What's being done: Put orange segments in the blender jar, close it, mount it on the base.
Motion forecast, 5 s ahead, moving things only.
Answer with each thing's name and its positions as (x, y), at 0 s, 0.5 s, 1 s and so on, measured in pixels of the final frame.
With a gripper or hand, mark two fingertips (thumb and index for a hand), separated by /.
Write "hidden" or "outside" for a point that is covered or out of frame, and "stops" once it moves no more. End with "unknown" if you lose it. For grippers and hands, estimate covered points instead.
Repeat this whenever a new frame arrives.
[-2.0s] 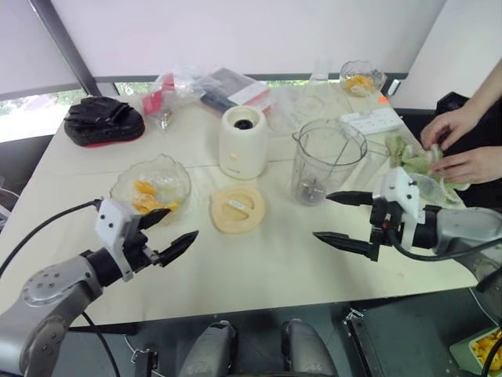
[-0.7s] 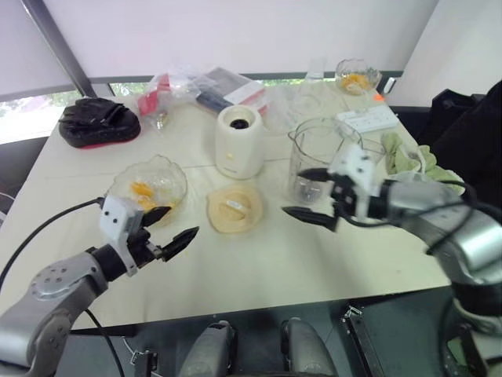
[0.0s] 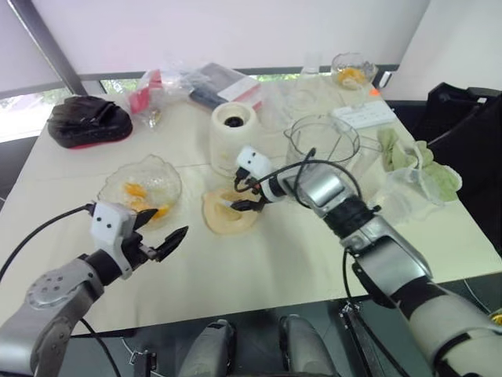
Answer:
peeled orange segment: (140, 206) (140, 206) (140, 206) (140, 206) (140, 206) (140, 206) (143, 205) (149, 202) (155, 200) stops
left gripper: (158, 209)/(188, 226) (140, 194)/(172, 212) (118, 172)/(151, 192) (108, 176)/(124, 200) (129, 192)/(140, 215) (133, 196)/(142, 220) (137, 196)/(146, 218) (143, 197)/(152, 212) (149, 198)/(157, 205) (159, 193)/(166, 208) (165, 189)/(170, 206)
right gripper: (235, 187)/(229, 206) (236, 173)/(226, 197) (241, 147)/(223, 177) (260, 169)/(236, 196) (267, 177)/(240, 200) (269, 176)/(245, 200) (275, 174)/(252, 198) (276, 173)/(254, 196) (278, 173)/(255, 195) (275, 170)/(253, 194) (275, 169)/(253, 193)
hand on the left: outside outside outside outside (491, 78)/(497, 86) (475, 72)/(476, 82) outside outside (482, 159)/(489, 181) (499, 152)/(492, 171) (481, 165)/(476, 181)
hand on the right: outside outside outside outside outside outside outside outside (456, 197)/(463, 214) (464, 207)/(471, 221) (464, 207)/(472, 222)

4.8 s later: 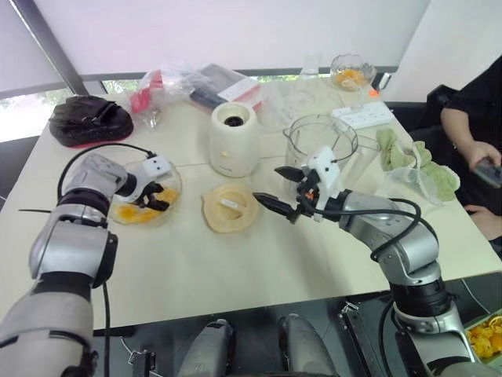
peeled orange segment: (157, 199) (158, 199) (159, 200) (160, 201) (157, 197) (151, 186) (146, 166) (193, 127) (273, 116) (318, 120) (309, 161)
left gripper: (164, 189)/(169, 206) (166, 188)/(172, 206) (166, 192)/(172, 205) (167, 195)/(172, 205) (164, 192)/(169, 200) (156, 182)/(161, 188) (149, 163)/(154, 167) (195, 125)/(201, 129) (275, 113)/(280, 118) (320, 109)/(327, 118) (323, 109)/(338, 135)
right gripper: (274, 169)/(252, 193) (276, 169)/(254, 192) (276, 167)/(254, 190) (277, 166)/(255, 188) (276, 164)/(254, 187) (275, 163)/(253, 186) (275, 163)/(252, 185) (294, 171)/(267, 189) (321, 180)/(289, 194) (344, 190)/(306, 199) (368, 195)/(325, 200)
hand on the left: (499, 162)/(486, 176) (455, 170)/(460, 188) (456, 170)/(466, 188) (456, 170)/(473, 188) (460, 170)/(477, 188) (461, 170)/(478, 188) (462, 170)/(479, 188) (459, 169)/(479, 188) (459, 168)/(480, 187) (460, 169)/(481, 188) (467, 174)/(488, 192)

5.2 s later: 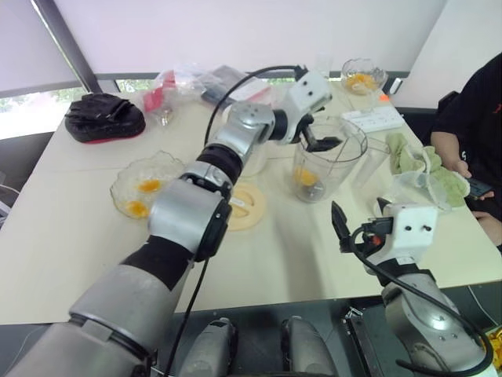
clear plastic measuring cup: (411, 198) (406, 197) (404, 196) (404, 196) (404, 196) (404, 196) (405, 197) (407, 199) (412, 189) (418, 174) (442, 93)
left gripper: (325, 109)/(343, 141) (307, 95)/(321, 127) (269, 169)/(278, 201) (263, 177)/(277, 207) (260, 176)/(275, 207) (256, 174)/(271, 205) (253, 173)/(268, 203) (249, 171)/(264, 202) (250, 171)/(265, 202) (250, 171)/(265, 202) (249, 174)/(264, 206)
right gripper: (377, 197)/(333, 201) (422, 202)/(372, 202) (457, 206)/(411, 205) (463, 210)/(420, 211) (468, 207)/(429, 208) (468, 203)/(432, 206) (459, 200)/(436, 201) (450, 198)/(441, 198) (454, 188)/(446, 188) (460, 172)/(452, 172) (482, 95)/(473, 95)
hand on the left: (470, 176)/(491, 194) (466, 175)/(486, 192) (462, 174)/(483, 191) (466, 175)/(483, 190) (464, 176)/(483, 190) (466, 175)/(484, 190) (464, 173)/(484, 190) (461, 171)/(484, 190) (462, 171)/(483, 189) (461, 169)/(482, 188) (460, 166)/(477, 184)

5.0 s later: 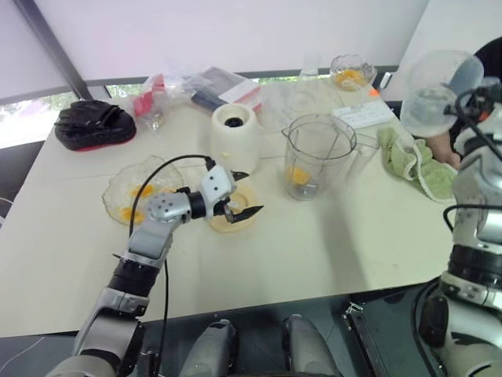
clear plastic measuring cup: (442, 93) (389, 79) (368, 88) (372, 98) (407, 109) (432, 136) (418, 181) (421, 189) (424, 193) (421, 193) (417, 192)
left gripper: (249, 174)/(264, 206) (246, 179)/(262, 209) (244, 180)/(260, 210) (243, 181)/(259, 211) (242, 181)/(258, 212) (241, 183)/(256, 214) (239, 185)/(253, 218) (236, 188)/(251, 219) (235, 187)/(251, 219) (239, 187)/(253, 218) (240, 188)/(255, 219)
right gripper: (482, 95)/(473, 95) (433, 60)/(426, 63) (412, 55)/(405, 61) (418, 68)/(410, 73) (448, 104)/(439, 104) (467, 146)/(459, 144) (457, 192)/(449, 191) (461, 196)/(452, 194) (470, 201)/(447, 199) (473, 213)/(435, 208) (458, 208)/(418, 202)
hand on the left: (460, 166)/(477, 184) (461, 167)/(480, 186) outside outside outside (461, 166)/(483, 185) stops

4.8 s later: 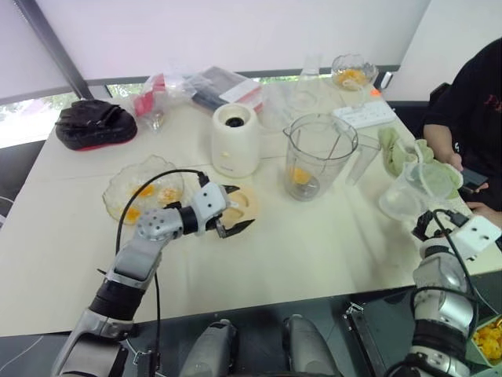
pale yellow blender lid: (232, 207) (232, 207) (232, 207) (232, 207) (232, 207) (232, 207) (239, 206) (237, 188) (235, 184) (231, 181) (229, 176)
left gripper: (240, 188)/(255, 219) (241, 188)/(256, 219) (241, 188)/(256, 219) (237, 188)/(250, 217) (229, 190)/(238, 216) (225, 192)/(231, 213) (239, 196)/(239, 204) (236, 181)/(236, 188) (233, 176)/(234, 184) (229, 172)/(230, 181) (227, 168)/(228, 177)
right gripper: (469, 218)/(429, 210) (442, 195)/(401, 190) (416, 172)/(372, 170) (382, 176)/(342, 181) (338, 193)/(309, 209) (305, 208)/(282, 232) (317, 203)/(289, 223) (343, 200)/(309, 212) (375, 184)/(336, 188) (390, 169)/(351, 169) (379, 161)/(354, 161)
hand on the left: (462, 169)/(486, 186) (462, 169)/(487, 187) (462, 170)/(487, 188) (461, 169)/(487, 188) (460, 170)/(486, 190) (460, 171)/(486, 191) (472, 178)/(493, 199) (476, 177)/(484, 199) (480, 177)/(477, 195) (475, 174)/(471, 190) (470, 172)/(469, 189)

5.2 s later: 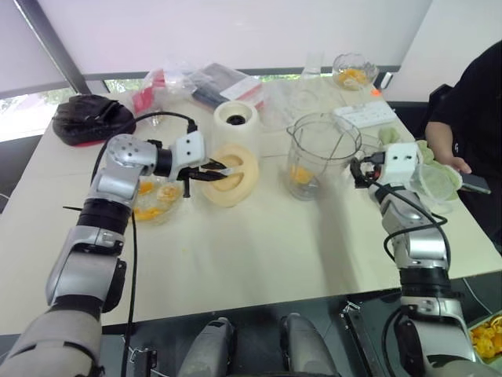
peeled orange segment: (300, 175) (298, 175) (267, 190) (261, 194) (261, 194) (265, 194) (266, 196) (270, 197) stops
clear plastic measuring cup: (417, 194) (413, 192) (410, 189) (408, 187) (408, 187) (410, 189) (411, 191) (414, 194) stops
pale yellow blender lid: (229, 175) (226, 168) (214, 125) (226, 111) (289, 134) (279, 158) (278, 161) (282, 161) stops
clear blender jar: (324, 156) (320, 156) (286, 167) (276, 172) (276, 172) (280, 174) (280, 175) stops
left gripper: (227, 167)/(227, 177) (224, 160)/(224, 169) (213, 115)/(214, 125) (226, 101)/(226, 112) (291, 123)/(290, 134) (281, 147)/(280, 156) (280, 151)/(279, 159) (284, 151)/(283, 160) (283, 140)/(286, 152) (281, 122)/(290, 139) (279, 103)/(293, 126)
right gripper: (371, 158)/(355, 159) (360, 154)/(352, 156) (329, 164)/(322, 166) (320, 168)/(312, 170) (319, 168)/(311, 170) (323, 171)/(315, 173) stops
hand on the left: (470, 171)/(468, 188) (468, 169)/(466, 187) (462, 166)/(460, 185) (457, 164)/(455, 182) (455, 163)/(454, 182) (459, 167)/(457, 186) (460, 169)/(458, 188) (467, 177)/(463, 194) stops

